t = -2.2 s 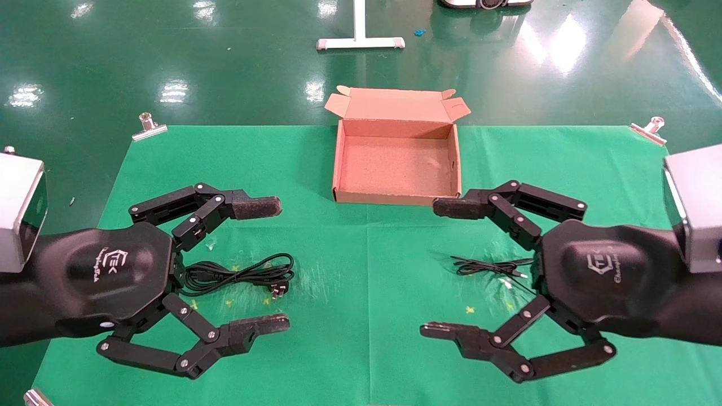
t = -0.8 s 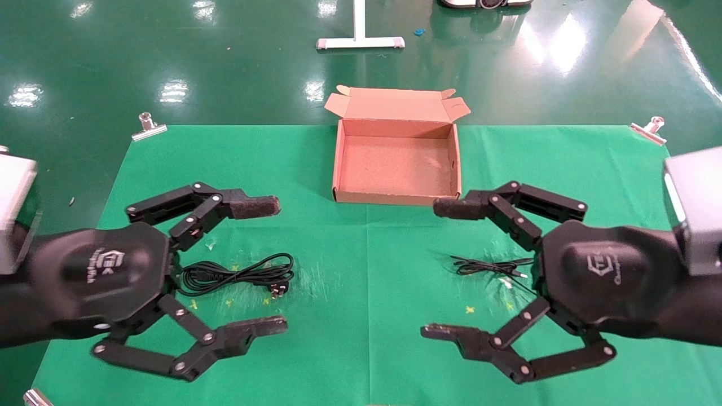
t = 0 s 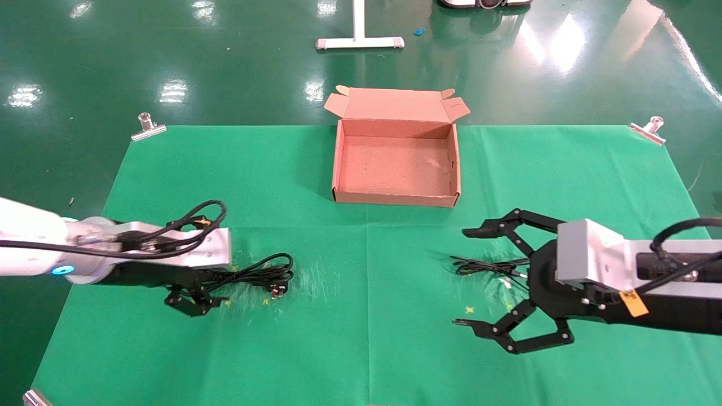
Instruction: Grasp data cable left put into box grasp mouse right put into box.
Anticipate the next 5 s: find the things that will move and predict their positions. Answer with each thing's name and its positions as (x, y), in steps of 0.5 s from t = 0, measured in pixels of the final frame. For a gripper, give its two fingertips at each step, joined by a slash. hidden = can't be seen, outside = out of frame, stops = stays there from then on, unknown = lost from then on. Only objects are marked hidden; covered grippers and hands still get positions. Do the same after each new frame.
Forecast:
bundled black power cable: (235, 276) (235, 276) (235, 276) (235, 276) (235, 276) (235, 275) (236, 270) (237, 264) (248, 236) (285, 190) (379, 141)
black wired mouse: (556, 277) (556, 277) (556, 277) (556, 277) (556, 277) (556, 278) (556, 278) (556, 278) (560, 272) (567, 246) (576, 168)
robot's left gripper: (220, 298)/(222, 251) (232, 285)/(230, 241) (238, 284)/(236, 239) (238, 284)/(236, 239) (238, 284)/(236, 240) (239, 281)/(237, 242) (240, 274)/(239, 250) (241, 266)/(240, 257) (242, 260)/(242, 254) (301, 175)/(301, 169) (389, 149)/(388, 143)
robot's right gripper: (469, 313)/(476, 246) (480, 313)/(488, 247) (499, 313)/(507, 258) (495, 291)/(508, 246) (492, 278)/(507, 237) (492, 278)/(505, 240) (491, 272)/(500, 247) (492, 264)/(496, 255) (494, 260)/(494, 258) (527, 202)/(529, 200) (596, 117)/(598, 114)

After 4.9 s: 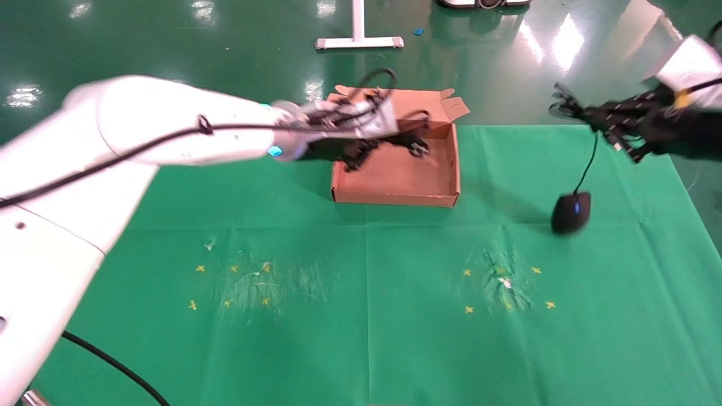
bundled black power cable: (377, 136) (390, 160) (400, 178) stops
black wired mouse: (576, 175) (572, 140) (551, 114) (462, 120) (414, 133) (394, 150) (373, 167) stops
robot's left gripper: (379, 147)/(378, 141) (402, 155)/(402, 148) (333, 116)/(330, 103) (212, 85)/(198, 53) (206, 91)/(185, 47) (204, 93)/(182, 46) (205, 93)/(183, 46) (206, 94)/(184, 47) (206, 94)/(184, 47) (208, 99)/(186, 53) (248, 162)/(227, 123)
robot's right gripper: (587, 128)/(588, 125) (613, 85)/(615, 83) (596, 48)/(598, 46) (494, 47)/(496, 44) (401, 107)/(402, 104) (412, 125)/(414, 122) (410, 125)/(415, 115) (404, 152)/(419, 123) (400, 197)/(421, 156) (402, 234)/(422, 183) (417, 275)/(431, 206)

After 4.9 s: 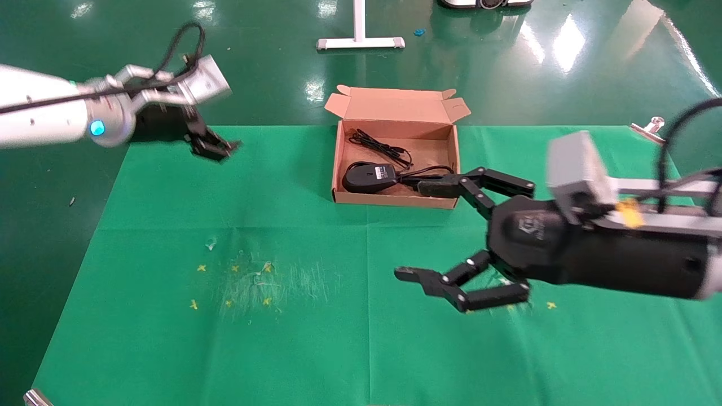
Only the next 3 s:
robot's left gripper: (238, 147)/(217, 107) (284, 208)/(264, 170) (310, 244)/(292, 199) (300, 282)/(289, 212) (267, 326)/(264, 226) (273, 319)/(268, 224) (275, 316)/(270, 223)
robot's right gripper: (412, 266)/(428, 202) (438, 310)/(446, 222) (442, 315)/(449, 224) stops

